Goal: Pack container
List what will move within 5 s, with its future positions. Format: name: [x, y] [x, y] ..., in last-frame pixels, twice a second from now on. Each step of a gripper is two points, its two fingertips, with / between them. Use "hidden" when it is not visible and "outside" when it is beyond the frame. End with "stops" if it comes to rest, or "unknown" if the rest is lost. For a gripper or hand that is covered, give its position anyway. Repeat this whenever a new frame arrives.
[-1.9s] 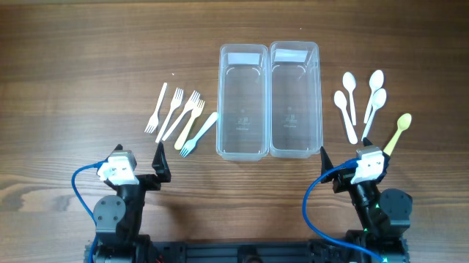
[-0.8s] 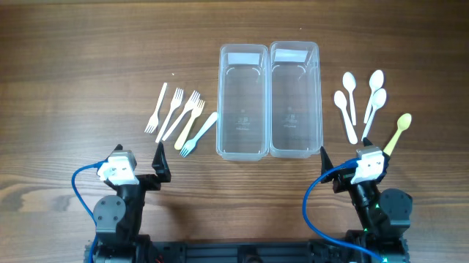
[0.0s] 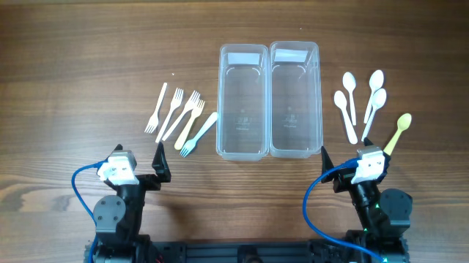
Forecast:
robot's left gripper: [122, 145]/[160, 143] [124, 145]/[162, 144] [123, 146]/[160, 142] [126, 120]/[163, 111] stops
robot's right gripper: [323, 147]/[362, 139] [321, 146]/[355, 142] [325, 132]/[360, 131] [346, 77]/[385, 81] [348, 93]/[382, 99] [335, 104]/[367, 107] [326, 117]/[351, 117] [334, 120]/[345, 120] [341, 116]/[344, 116] [345, 91]/[360, 94] [333, 114]/[345, 116]

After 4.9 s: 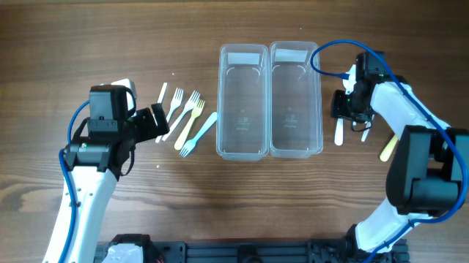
thick-handled white spoon: [340, 117] [338, 119] [354, 91] [323, 101] [292, 111] [279, 115] stops
yellow plastic spoon: [396, 135] [396, 135] [396, 135] [396, 135] [396, 135] [396, 135] [396, 135] [397, 133] [394, 108] [323, 94] [301, 105]
robot's right gripper: [333, 112]/[346, 115] [337, 119]/[339, 119] [352, 91]/[354, 91] [294, 97]/[296, 97] [298, 92]/[313, 93] [395, 107]/[408, 119] [392, 126]/[404, 137] [396, 135]/[398, 137] [400, 99]/[402, 101] [307, 89]/[309, 89] [301, 84]/[314, 85]

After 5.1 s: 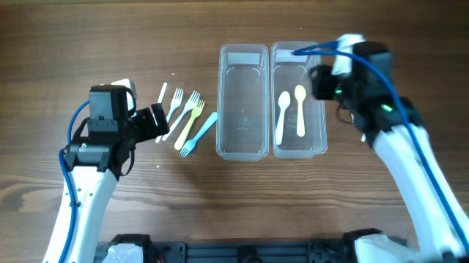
thin white spoon: [374, 111] [374, 111] [374, 111] [381, 103] [388, 96] [329, 92] [296, 93] [292, 94] stops
robot's right gripper: [317, 68]/[332, 69] [374, 106]/[389, 115] [375, 109]/[386, 117] [376, 116]/[380, 119] [377, 116]/[378, 116] [318, 83]/[319, 83] [291, 91]/[303, 91] [382, 70]/[397, 76] [370, 100]/[380, 106] stops

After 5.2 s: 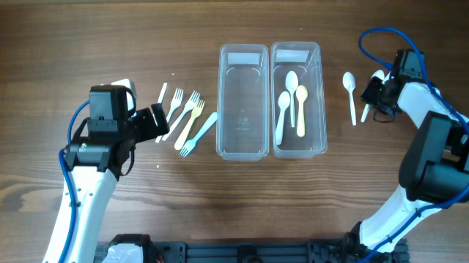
thin white spoon: [372, 92] [373, 95] [376, 101] [384, 61] [309, 84] [298, 95] stops
robot's left gripper: [126, 123]/[163, 114] [126, 123]/[163, 114] [126, 123]/[163, 114] [126, 123]/[163, 114] [126, 123]/[163, 114] [126, 123]/[163, 114] [136, 123]/[171, 115] [153, 119]/[186, 122] [187, 124]/[204, 138] [198, 126]/[208, 136] [194, 128]/[203, 135]
robot's right gripper: [367, 97]/[375, 102] [369, 105]/[372, 107] [370, 110]/[371, 111] [376, 72]/[377, 73] [302, 92]/[304, 93] [315, 57]/[344, 60] [394, 58]/[430, 79] [394, 62]/[428, 84] stops

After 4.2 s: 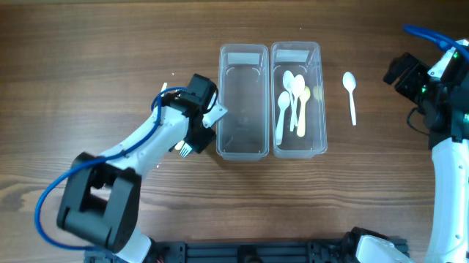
robot's left gripper: [192, 129]/[204, 141] [199, 127]/[206, 134] [187, 113]/[205, 126] [187, 129]/[203, 137] [190, 134]/[206, 143] [195, 140]/[201, 144] [196, 142]/[200, 145] [185, 127]/[198, 134] [179, 115]/[193, 121] [180, 121]/[194, 128] [188, 125]/[195, 128]

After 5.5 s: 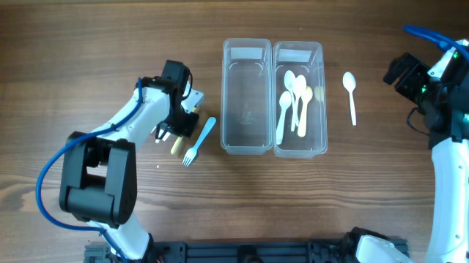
yellow plastic fork: [186, 129] [217, 107] [246, 87] [251, 86] stops
white plastic fork: [183, 113] hidden hidden hidden [183, 113] [183, 113] [183, 114] [189, 111] [218, 103] [243, 113] [238, 112]
robot's left gripper: [185, 129]/[186, 129] [208, 92]/[208, 93] [238, 94]/[241, 94] [204, 75]/[225, 78] [173, 102]/[186, 108] [179, 108]/[191, 116] [182, 111]/[188, 114] [193, 117]/[193, 118] [217, 87]/[217, 87] [242, 95]/[249, 97] [189, 82]/[209, 90]

